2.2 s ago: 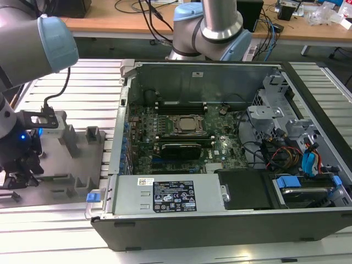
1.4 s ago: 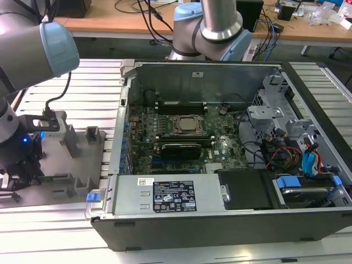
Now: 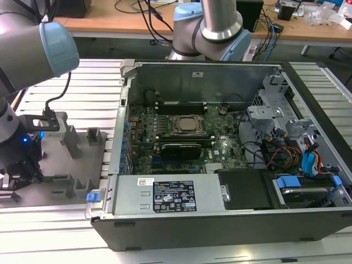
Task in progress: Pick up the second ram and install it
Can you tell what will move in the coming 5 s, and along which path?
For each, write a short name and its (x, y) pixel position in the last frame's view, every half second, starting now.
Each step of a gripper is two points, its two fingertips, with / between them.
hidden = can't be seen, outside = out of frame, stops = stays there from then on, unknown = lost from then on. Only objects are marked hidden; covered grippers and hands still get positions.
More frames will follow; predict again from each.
green RAM stick: (37, 179) (35, 177) (33, 175) (30, 172) (29, 170) (27, 167) (26, 165) (23, 162) (20, 158) (18, 155) (16, 152)
black robot gripper: (37, 181)/(38, 178) (34, 179)/(36, 176) (32, 176)/(33, 173) (30, 174)/(31, 171) (28, 172)/(29, 169) (26, 169)/(27, 167) (24, 167)/(25, 164) (21, 164)/(22, 161) (18, 160)/(19, 157) (16, 157)/(17, 154) (14, 154)/(15, 151)

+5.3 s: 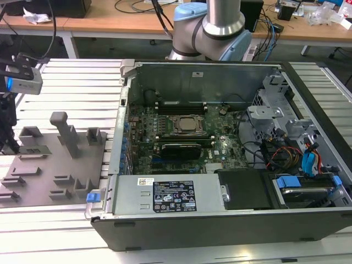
green RAM stick: (15, 150) (11, 146) (7, 141) (4, 137) (2, 132) (1, 128) (0, 123) (0, 118) (0, 112) (0, 105) (0, 99)
black robot gripper: (12, 152)/(13, 150) (9, 148)/(10, 145) (5, 144)/(6, 141) (2, 139)/(3, 136) outside outside outside outside outside outside outside

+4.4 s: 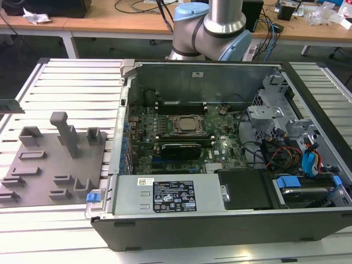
green RAM stick: (0, 107) (0, 101) (0, 95) (0, 89) (0, 84) (0, 79) (0, 71) (0, 63) (0, 56) (0, 53) (0, 49)

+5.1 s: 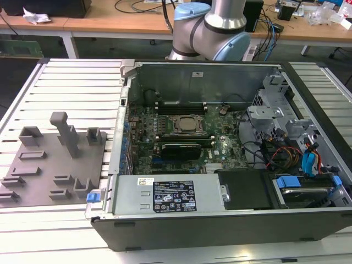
green RAM stick: (0, 48) (6, 48) (13, 48) (19, 48) (25, 48) (46, 48) (65, 49) (81, 49) (96, 49) (111, 50) (128, 50)
black robot gripper: outside outside outside outside (27, 51)/(29, 47) (47, 51)/(48, 47) (65, 51)/(66, 48) (82, 52)/(83, 48) (96, 52)/(97, 48) (111, 52)/(111, 48) (129, 52)/(129, 48)

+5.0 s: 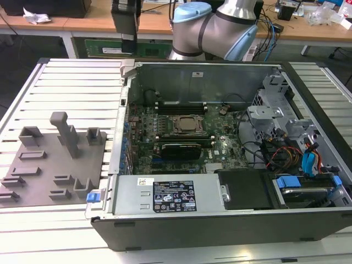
green RAM stick: (128, 50) (139, 50) (154, 50) (170, 50) (185, 51) (194, 51) (213, 51) (229, 51) (236, 51) (243, 51) (247, 51)
black robot gripper: (129, 52)/(129, 48) (140, 52)/(141, 49) (155, 53)/(156, 49) (172, 53)/(172, 49) (187, 53)/(187, 49) (196, 53)/(196, 49) (215, 53)/(215, 50) (232, 53)/(231, 50) (239, 53)/(238, 49) (246, 53)/(245, 49) (250, 53)/(250, 49)

